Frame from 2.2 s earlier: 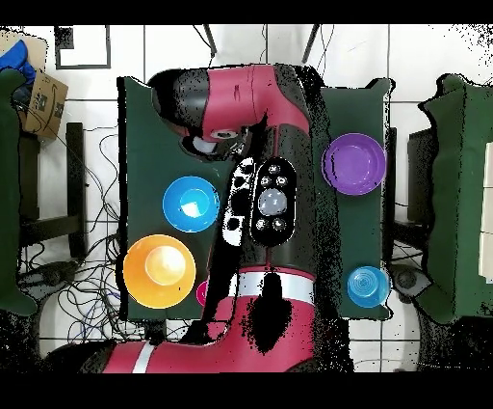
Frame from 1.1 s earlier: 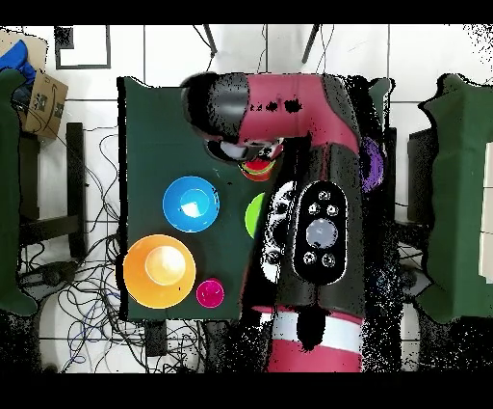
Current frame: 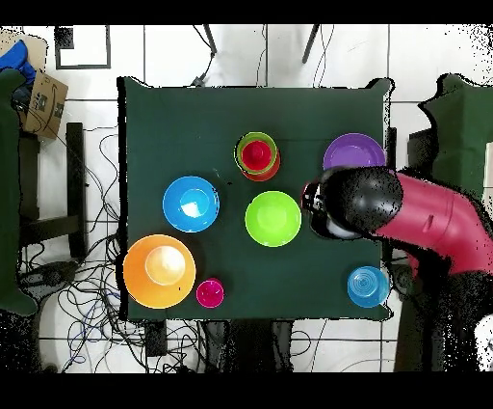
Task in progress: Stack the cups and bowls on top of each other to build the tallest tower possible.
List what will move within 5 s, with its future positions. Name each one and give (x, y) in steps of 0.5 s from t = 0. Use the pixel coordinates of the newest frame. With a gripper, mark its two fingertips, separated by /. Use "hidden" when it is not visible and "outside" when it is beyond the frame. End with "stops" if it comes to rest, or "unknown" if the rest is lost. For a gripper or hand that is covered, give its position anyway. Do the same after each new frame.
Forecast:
gripper: (320, 198)/(339, 203) (309, 192)/(327, 195) (291, 181)/(308, 182) (288, 189)/(304, 189) (279, 187)/(294, 184) (274, 179)/(288, 172) (277, 173)/(291, 165) (290, 172)/(304, 165) (316, 182)/(330, 176) (310, 193)/(323, 187) (300, 191)/(313, 185)

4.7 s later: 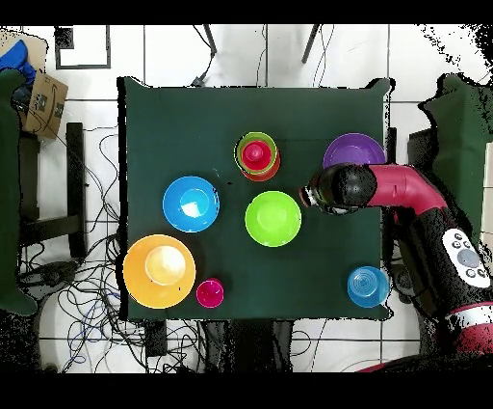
gripper: (306, 194)/(319, 188) (299, 190)/(312, 184) (299, 187)/(311, 180) (304, 182)/(317, 175) (309, 177)/(322, 170) (305, 179)/(318, 173) (299, 183)/(311, 177) (296, 184)/(309, 178) (304, 181)/(317, 175) (318, 172)/(332, 166) (328, 161)/(341, 154)

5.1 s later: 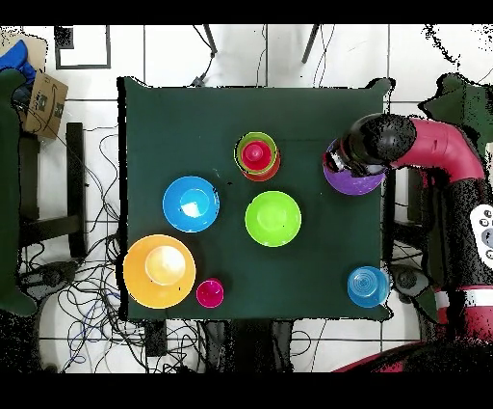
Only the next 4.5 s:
purple bowl: (354, 164) (354, 164) (347, 163) (342, 161) (343, 161) (352, 163) stops
gripper: (329, 162)/(342, 155) (320, 168)/(332, 161) (308, 174)/(319, 167) (309, 176)/(320, 169) (309, 175)/(320, 168) (316, 170)/(327, 162) (330, 156)/(343, 147) (340, 148)/(353, 139) (350, 166)/(363, 158) (353, 178)/(365, 171)

